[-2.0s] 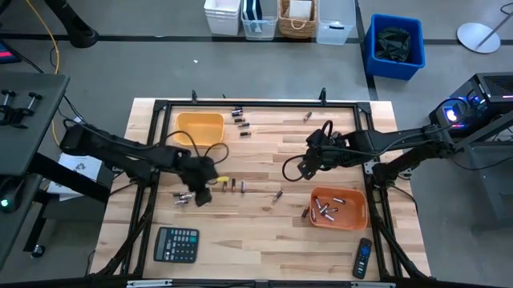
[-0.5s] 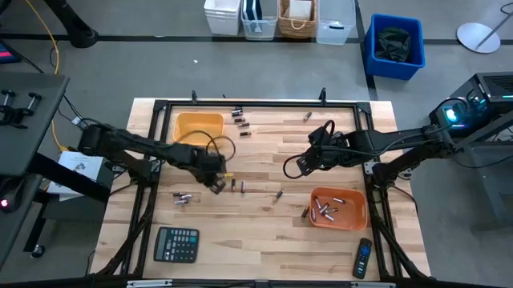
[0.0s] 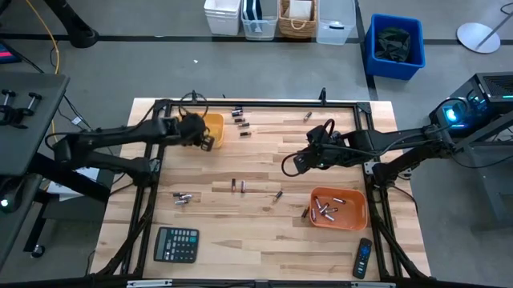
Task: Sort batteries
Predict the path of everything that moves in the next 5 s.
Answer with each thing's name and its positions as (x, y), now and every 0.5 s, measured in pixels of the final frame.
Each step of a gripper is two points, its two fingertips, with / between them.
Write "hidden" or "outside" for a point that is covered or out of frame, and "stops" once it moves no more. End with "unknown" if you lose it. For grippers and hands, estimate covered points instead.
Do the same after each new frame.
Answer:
dark battery: (233, 185) (233, 185) (233, 185) hidden hidden hidden hidden (196, 132) (192, 128) stops
robot's left gripper: (200, 134)/(202, 135) (210, 144)/(219, 148) (218, 180)/(228, 185) (225, 184)/(234, 189) (218, 180)/(220, 181) (184, 132)/(186, 133) (188, 137)/(198, 143) (164, 180)/(170, 191) (173, 185)/(176, 196) (172, 183)/(174, 195) (174, 188)/(175, 195)
robot's right gripper: (298, 152)/(308, 146) (298, 151)/(308, 146) (299, 149)/(308, 143) (298, 149)/(308, 143) (299, 148)/(309, 142) (299, 147)/(309, 142) (298, 147)/(308, 142) (299, 145)/(309, 140) stops

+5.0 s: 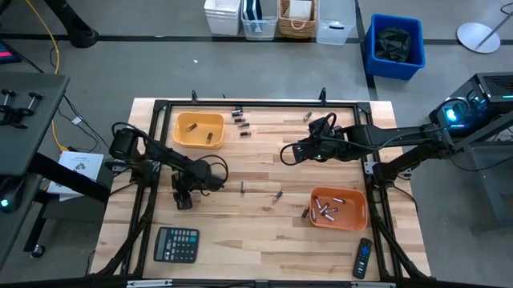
dark battery: (209, 138) (209, 138) (209, 138) (211, 137) (214, 136) (218, 136) stops
silver battery: hidden hidden (189, 196) (189, 196) hidden hidden (189, 196) hidden hidden hidden (321, 196)
silver battery: hidden hidden hidden (181, 202) (181, 202) (181, 202) (181, 202) (181, 202) (177, 214) (175, 220) (173, 225)
robot's left gripper: (174, 188)/(175, 195) (175, 190)/(175, 192) (176, 186)/(176, 188) (199, 149)/(200, 151) (191, 134)/(198, 141) (197, 169)/(203, 178) (187, 185)/(192, 195) (188, 193)/(192, 201) (208, 197)/(208, 198) (284, 183)/(284, 184) (325, 193)/(325, 197)
robot's right gripper: (299, 142)/(309, 137) (299, 141)/(309, 137) (299, 141)/(309, 137) (297, 141)/(307, 137) (297, 141)/(307, 136) (297, 141)/(307, 137) (296, 141)/(306, 137) (293, 147)/(303, 141) (298, 152)/(308, 146) (309, 141)/(319, 137) (316, 131)/(326, 127)

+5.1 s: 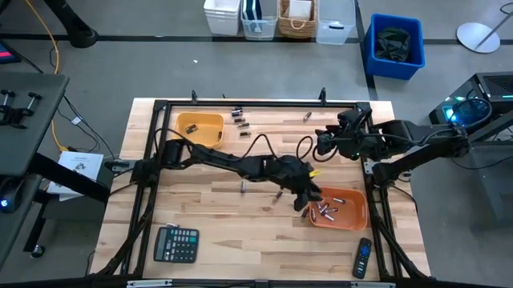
silver battery: (321, 196) (325, 203) stops
robot's left gripper: (322, 191)/(323, 199) (256, 177)/(258, 189) (178, 195)/(183, 206) (171, 209)/(172, 222) (166, 218)/(168, 232) (163, 225)/(164, 239) (171, 209)/(173, 222) (172, 213)/(172, 226) (174, 221)/(173, 234) (175, 217)/(175, 230) (173, 216)/(173, 226)

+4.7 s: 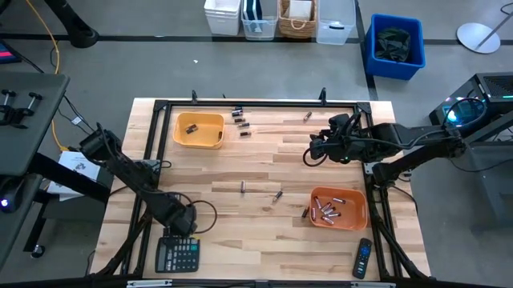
silver battery: (243, 186) (243, 186) (243, 186) (243, 186) (243, 186) (243, 186) hidden hidden hidden (214, 198) (211, 222)
robot's left gripper: (173, 217)/(173, 229) (173, 218)/(173, 220) (186, 211)/(187, 213) (251, 185)/(251, 186) (321, 187)/(321, 189) (298, 183)/(300, 194) (244, 171)/(252, 179) (239, 179)/(249, 185) (242, 179)/(252, 184) (253, 179)/(263, 181) (232, 168)/(242, 174)
robot's right gripper: (311, 136)/(321, 132) (311, 136)/(321, 132) (311, 136)/(321, 132) (310, 133)/(320, 130) (310, 126)/(320, 123) stops

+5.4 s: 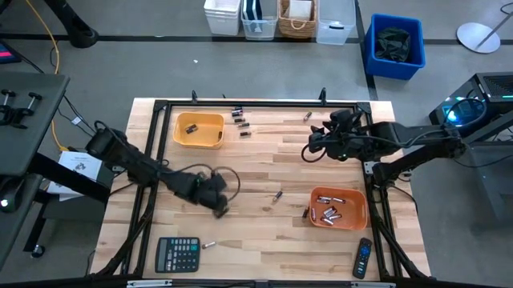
silver battery: (208, 245) hidden hidden hidden hidden hidden hidden hidden (322, 191) (320, 207) (320, 205)
robot's left gripper: (217, 191)/(224, 200) (213, 243)/(209, 257) (218, 263)/(216, 278) (218, 261)/(218, 274) (225, 261)/(220, 274) (221, 266)/(220, 268) (254, 221)/(254, 223) (308, 185)/(308, 187) (325, 183)/(325, 189) (309, 158)/(309, 168) (273, 140)/(274, 146)
robot's right gripper: (312, 127)/(322, 124) (303, 144)/(312, 138) (302, 150)/(311, 145) (303, 150)/(312, 144) (303, 150)/(312, 144) (303, 150)/(312, 144) (312, 136)/(321, 132) (316, 122)/(325, 118) (315, 112)/(324, 110) (316, 111)/(325, 109) (315, 119)/(326, 118)

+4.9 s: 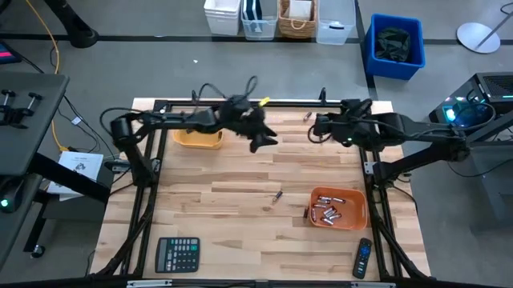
dark battery: hidden hidden (245, 134) (245, 134) (245, 134) (246, 135) (247, 138) (249, 144) (251, 150) (253, 155) (254, 159)
dark battery: hidden hidden (244, 125) (244, 125) (244, 125) (245, 127) (248, 132) (253, 139) (257, 144) (260, 148) (263, 152)
dark battery: hidden hidden (240, 120) (240, 120) (240, 120) (241, 123) (245, 130) (251, 136) (255, 142) (257, 146) (260, 150)
dark battery: hidden hidden hidden (237, 114) (237, 115) (239, 120) (242, 126) (242, 126) (245, 132) (252, 145) (256, 150)
robot's left gripper: (277, 136)/(278, 143) (270, 142)/(272, 149) (241, 88)/(248, 93) (234, 101)/(240, 107) (237, 109)/(240, 113) (240, 115)/(242, 118) (244, 120)/(246, 123) (239, 114)/(242, 118) (238, 119)/(241, 123) (243, 125)/(246, 130) (239, 136)/(242, 143)
robot's right gripper: (317, 115)/(327, 114) (310, 130)/(321, 127) (305, 117)/(315, 114) stops

